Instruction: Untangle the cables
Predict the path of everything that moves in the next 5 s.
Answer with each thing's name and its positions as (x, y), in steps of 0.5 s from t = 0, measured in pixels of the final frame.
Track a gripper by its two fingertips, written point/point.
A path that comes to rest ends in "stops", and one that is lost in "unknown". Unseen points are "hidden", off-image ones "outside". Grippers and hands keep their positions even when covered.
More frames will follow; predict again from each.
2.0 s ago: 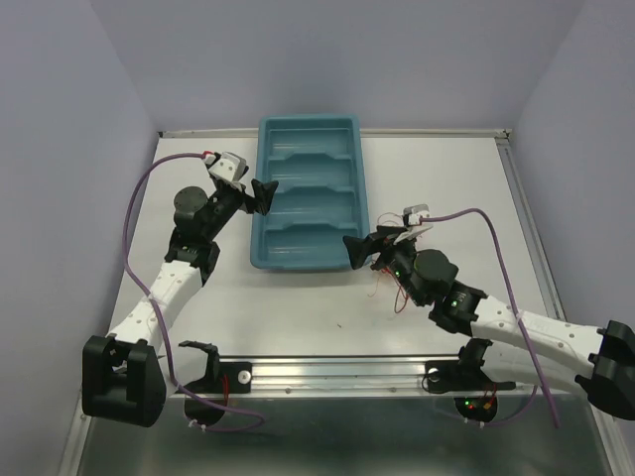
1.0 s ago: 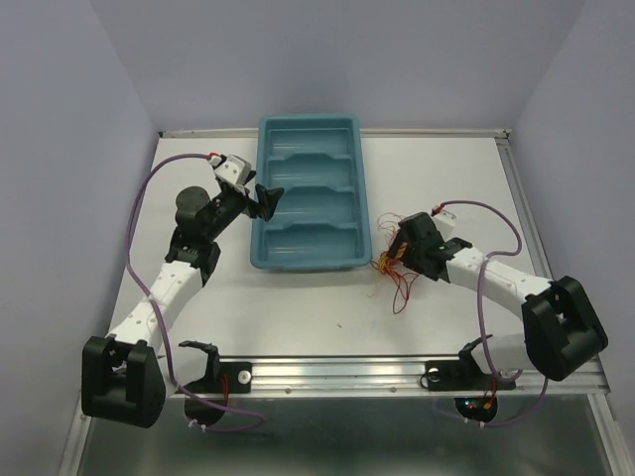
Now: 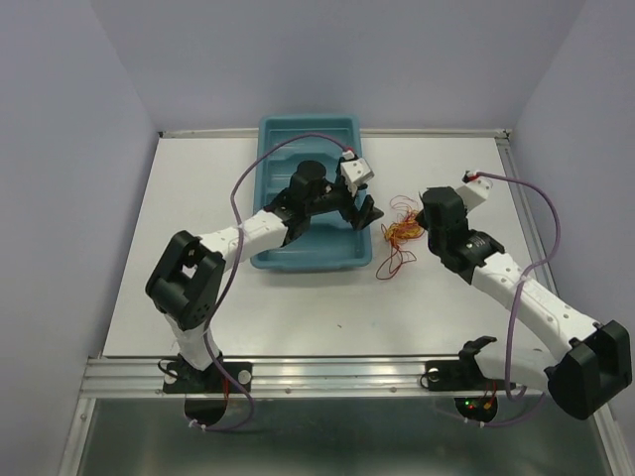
teal compartment tray: (311, 192) (311, 192) (309, 192) (298, 191) (287, 189) (276, 187) (265, 185) (249, 185) stops
tangle of red, yellow and pink cables: (402, 234) (408, 234) (406, 234) (404, 234) (402, 236) (400, 237) (398, 239) (395, 222) (388, 217) (366, 238) (367, 240)
red cable: (398, 246) (404, 249) (403, 249) (402, 249) (401, 250) (401, 252) (400, 253) (397, 237) (390, 230) (370, 247) (370, 249)
robot's left gripper: (368, 187)/(384, 213) (387, 202)/(407, 224) (370, 182)/(393, 196) (330, 174)/(356, 182) (345, 183)/(367, 196) (323, 189)/(332, 193) (311, 193)/(321, 197) (295, 194)/(306, 195) (284, 186)/(313, 190) (313, 183)/(341, 200) (330, 213)/(351, 232)
robot's right gripper: (430, 205)/(430, 205) (443, 208)/(443, 208) (444, 210)/(444, 210) (442, 211)/(442, 211) (440, 211)/(440, 211) (400, 224)/(427, 241) (398, 231)/(398, 231) (396, 221)/(396, 221) (391, 222)/(391, 222) (366, 219)/(386, 224) (365, 241)/(380, 244)

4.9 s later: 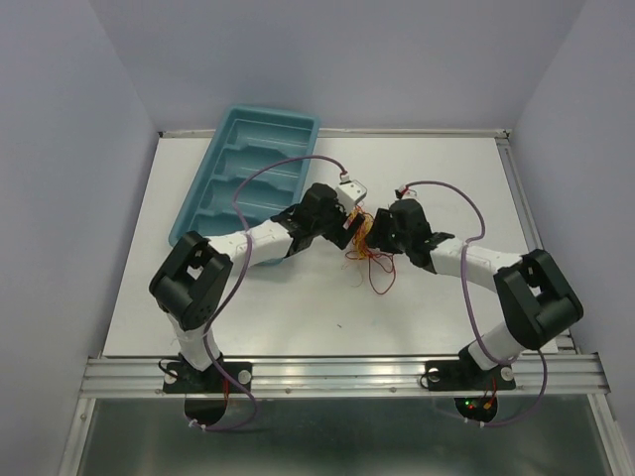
tangle of red, yellow and pink cables: (366, 240) (368, 242) (374, 240) (380, 214) (403, 209) (360, 224) (340, 238) (347, 232) (370, 222) (390, 236) (410, 250)
red cable: (369, 249) (371, 250) (376, 247) (368, 212) (382, 202) (351, 219) (337, 225) (338, 214) (350, 208) (367, 226) (385, 244)
robot's left gripper: (330, 214)/(352, 233) (331, 212)/(352, 230) (342, 223)/(359, 238) (336, 217)/(336, 217) (325, 177)/(325, 177) (330, 192)/(330, 192) (339, 197)/(339, 197) (338, 192)/(338, 192) (295, 155)/(295, 155) (330, 195)/(334, 198) (345, 203)/(361, 227)
robot's right gripper: (366, 237)/(380, 240) (366, 244)/(367, 244) (368, 235)/(368, 235) (390, 224)/(390, 224) (453, 209)/(453, 209) (451, 199)/(473, 212) (377, 219)/(399, 219) (353, 242)/(357, 241) (415, 221)/(418, 223) (479, 206)/(482, 209) (427, 207)/(427, 207)

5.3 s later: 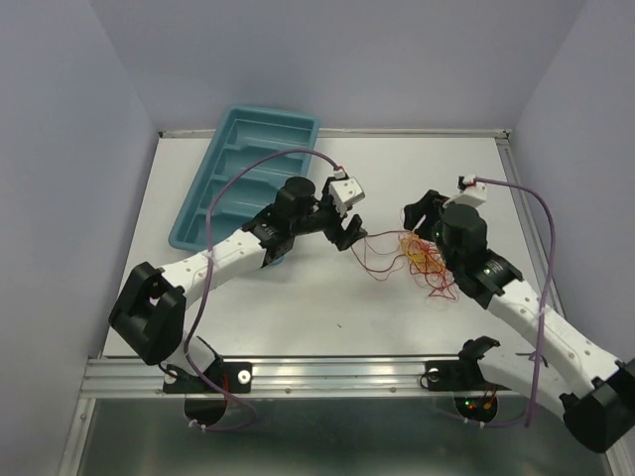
tangle of red, yellow and pink cables: (422, 258) (417, 252) (396, 227) (388, 227) (377, 227) (356, 229) (373, 222) (390, 216) (405, 214) (411, 220) (372, 230)
red cable: (395, 255) (392, 251) (379, 239) (372, 241) (360, 240) (344, 238) (344, 218) (343, 197) (341, 176) (339, 158) (336, 163)
robot's left gripper: (352, 208)/(367, 232) (341, 205)/(359, 227) (347, 212)/(362, 234) (365, 217)/(376, 239) (373, 226)/(373, 226) (355, 223)/(355, 223) (358, 229)/(358, 229) (325, 200)/(325, 200) (311, 120)/(311, 120) (312, 113)/(312, 113) (326, 129)/(326, 129)
robot's right gripper: (408, 205)/(428, 211) (417, 243)/(421, 245) (406, 204)/(406, 204) (393, 207)/(393, 207) (391, 205)/(409, 211) (371, 222)/(388, 218) (353, 238)/(363, 234) (397, 215)/(398, 215) (468, 215)/(479, 233) (518, 227)/(529, 257) (438, 203)/(468, 208)

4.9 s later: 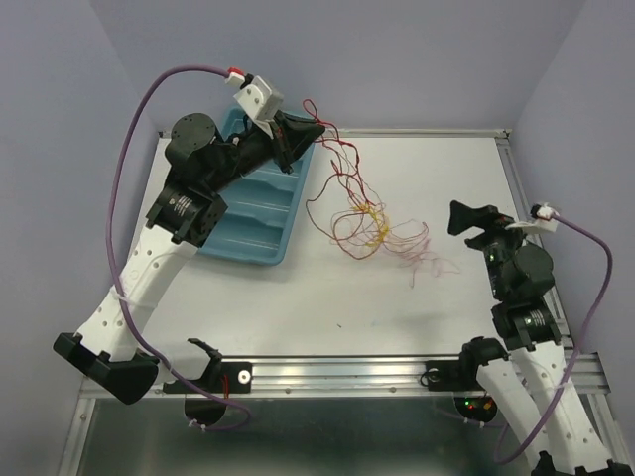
tangle of red, yellow and pink cables: (377, 229) (340, 237) (364, 247) (392, 242) (425, 241) (427, 242) (429, 241) (432, 238) (429, 239) (420, 242) (391, 248)
red cable: (336, 161) (333, 181) (336, 187) (325, 178) (321, 170) (328, 175) (336, 181) (348, 191) (359, 194) (362, 168) (356, 138)
robot's left gripper: (324, 125)/(324, 125) (335, 148)/(335, 148) (334, 158)/(334, 158) (302, 158)/(302, 158) (210, 143)/(210, 143) (296, 139)/(296, 139) (308, 147)/(308, 147) (320, 158)/(320, 158) (324, 150)/(324, 150) (341, 160)/(341, 160) (343, 155)/(354, 171)
robot's right gripper: (451, 201)/(481, 210) (381, 226)/(403, 219) (340, 249)/(348, 244) (423, 211)/(426, 213) (464, 217)/(480, 241) (428, 205)/(453, 215) (363, 246)/(377, 225) (338, 257)/(356, 236) (357, 231)/(357, 231) (348, 169)/(348, 169) (343, 53)/(343, 53)

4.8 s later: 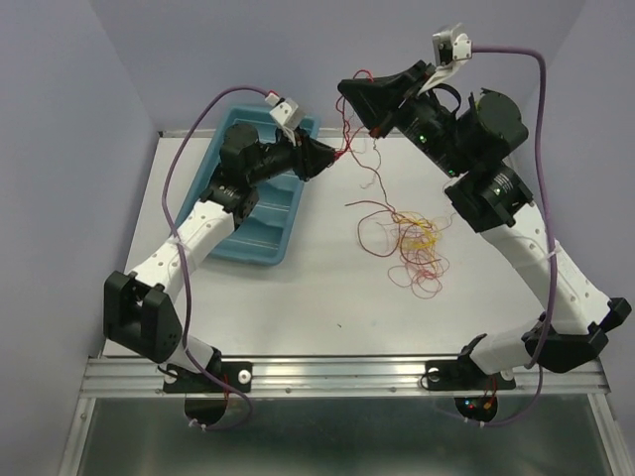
tangle of red, yellow and pink cables: (413, 244) (358, 255) stops
red cable: (358, 135) (352, 142) (357, 134) (363, 125) (368, 120) (382, 134) (358, 136) (336, 139) (330, 144) (332, 152) (331, 154)
robot's left gripper: (335, 152)/(339, 155) (347, 171)/(356, 188) (319, 149)/(337, 164) (315, 141)/(334, 161) (300, 135)/(322, 149) (314, 147)/(330, 169) (322, 146)/(334, 173) (331, 137)/(347, 165) (322, 132)/(344, 156) (316, 132)/(338, 151) (339, 150)/(339, 150)
robot's right gripper: (339, 82)/(339, 82) (334, 59)/(334, 59) (359, 44)/(359, 44) (391, 31)/(391, 31) (400, 43)/(400, 43) (375, 57)/(375, 57) (343, 74)/(343, 74) (310, 97)/(310, 97) (310, 103)/(310, 103) (316, 99)/(316, 99) (315, 100)/(315, 100)

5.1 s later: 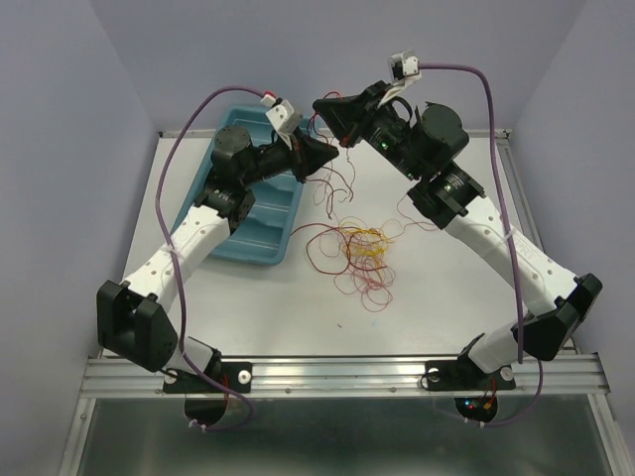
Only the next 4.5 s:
red cable: (330, 155) (299, 101) (262, 76) (245, 86) (252, 140) (245, 171) (242, 199) (245, 224) (245, 237) (242, 239)
robot's left gripper: (338, 150)/(338, 150) (304, 95)/(304, 95) (255, 49)/(255, 49) (230, 67)/(230, 67) (239, 128)/(239, 128) (215, 155)/(215, 155) (225, 206)/(225, 206) (221, 224)/(221, 224) (223, 234)/(223, 234) (231, 241)/(231, 245)
robot's right gripper: (315, 101)/(315, 101) (318, 136)/(349, 122) (332, 189)/(360, 175) (329, 220)/(355, 208) (342, 225)/(366, 213) (345, 224)/(369, 212) (345, 224)/(368, 212) (344, 225)/(367, 213) (341, 228)/(364, 216) (340, 229)/(363, 218)

